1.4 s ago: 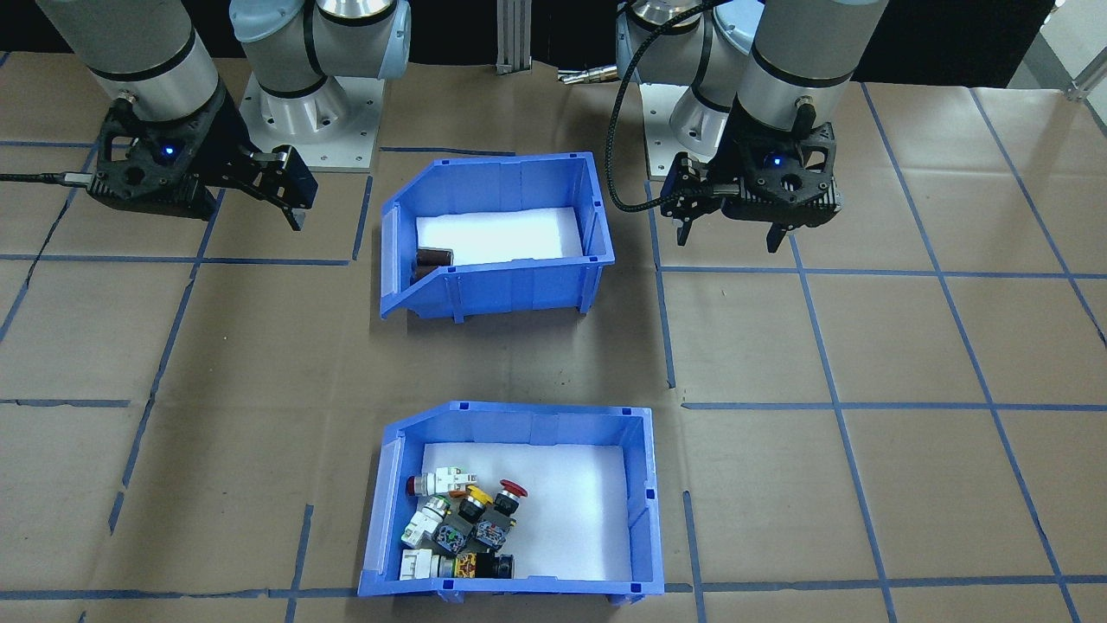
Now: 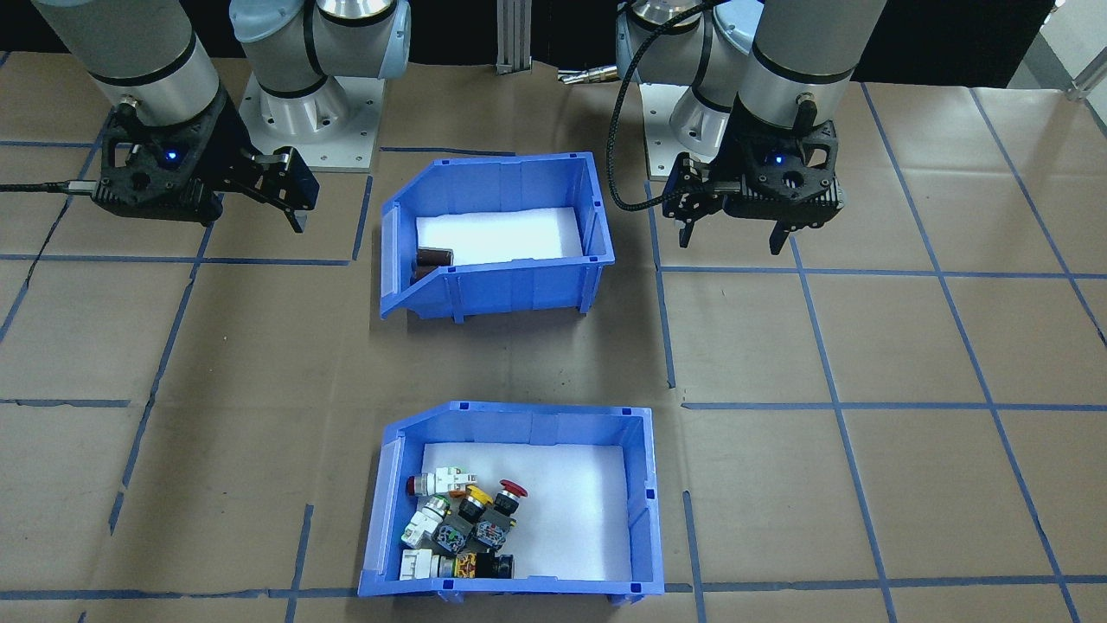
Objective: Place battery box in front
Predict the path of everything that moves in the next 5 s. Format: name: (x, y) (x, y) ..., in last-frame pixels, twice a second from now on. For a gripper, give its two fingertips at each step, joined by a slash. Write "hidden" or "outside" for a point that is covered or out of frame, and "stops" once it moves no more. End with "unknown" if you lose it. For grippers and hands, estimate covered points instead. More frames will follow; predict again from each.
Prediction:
blue bin with colourful push buttons: (512, 500) (512, 500) (512, 500) (512, 500) (512, 500) (512, 500) (512, 500) (508, 501) (494, 507) (438, 512) (307, 517)
left gripper: (297, 232)/(204, 227) (338, 293)/(253, 299) (379, 353)/(303, 371) (431, 399)/(369, 427) (509, 409)/(475, 443) (538, 421)/(519, 455) (544, 435)/(533, 466) (545, 446)/(540, 473) (534, 452)/(530, 467) (476, 455)/(472, 463) (335, 454)/(329, 463)
right gripper: (683, 247)/(775, 254) (683, 243)/(775, 250) (683, 239)/(775, 245) (673, 228)/(759, 230) (636, 205)/(706, 188) (598, 188)/(647, 166) (559, 173)/(585, 152) (528, 165)/(536, 145) (521, 176)/(528, 156) (516, 187)/(521, 168) (512, 196)/(516, 184)

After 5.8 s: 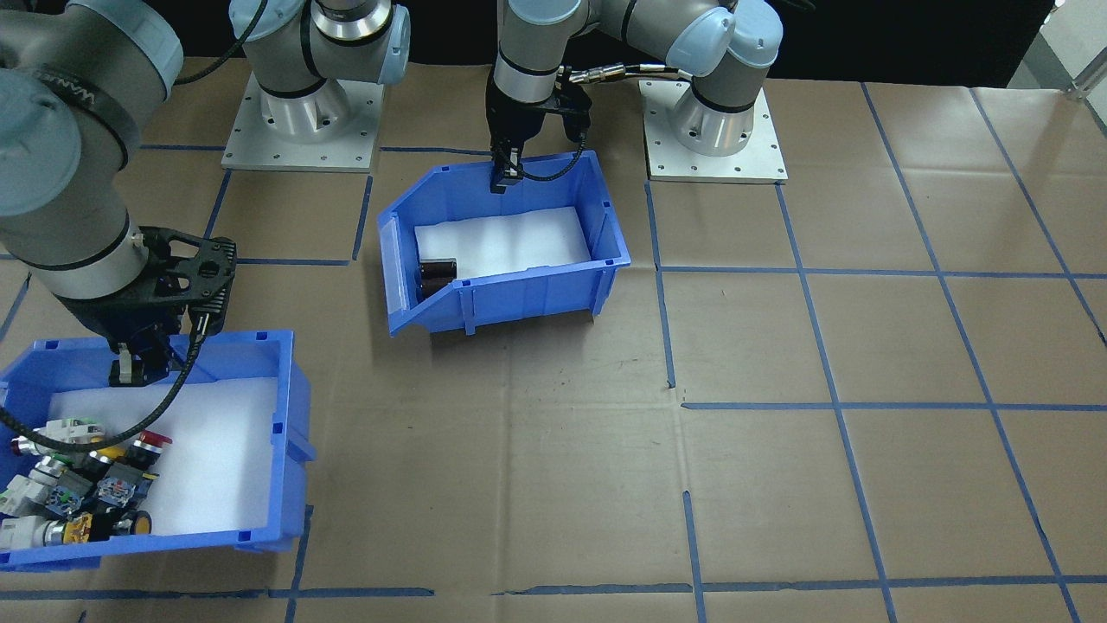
blue bin with black batteries: (503, 242) (547, 288) (591, 334) (554, 404) (507, 465) (482, 481) (479, 488) stops
blue bin with colourful push buttons: (140, 448) (158, 407) (175, 365) (186, 354) (196, 347) (209, 336) (228, 303) (265, 278) (320, 263) (368, 258) (412, 258)
left gripper: (131, 377)/(125, 386) (151, 332)/(144, 340) (170, 288)/(163, 295) (178, 277)/(171, 284) (186, 271)/(179, 278) (199, 261)/(192, 268) (223, 227)/(216, 234) (270, 205)/(264, 212) (338, 197)/(334, 204) (390, 195)/(387, 202) (434, 196)/(431, 203)
right gripper: (498, 192)/(502, 185) (540, 231)/(544, 224) (581, 271)/(586, 264) (559, 335)/(564, 327) (526, 394)/(531, 385) (503, 414)/(508, 406) (498, 424)/(503, 414) (525, 407)/(556, 403) (579, 367)/(661, 377) (622, 323)/(721, 339) (658, 277)/(755, 293)

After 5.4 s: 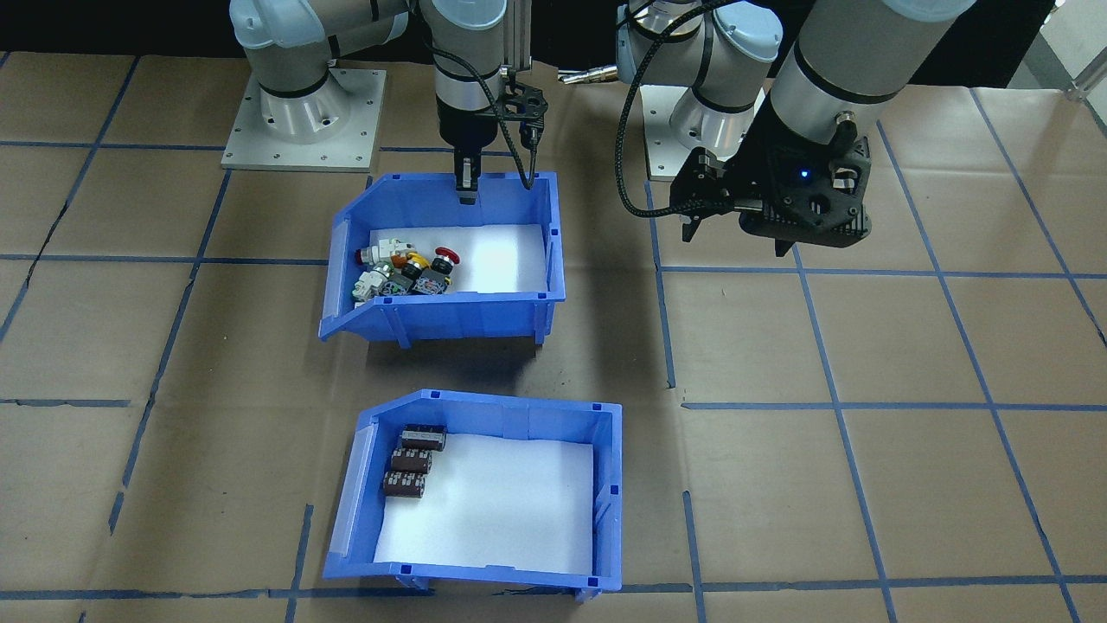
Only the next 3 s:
left gripper: (469, 197)/(467, 204) (474, 195)/(472, 206) (479, 193)/(477, 208) (466, 191)/(455, 214) (411, 188)/(369, 230) (370, 210)/(302, 243) (336, 245)/(244, 255)
right gripper: (687, 241)/(782, 256) (691, 232)/(784, 245) (694, 224)/(787, 234) (697, 222)/(789, 231) (698, 235)/(791, 243) stops

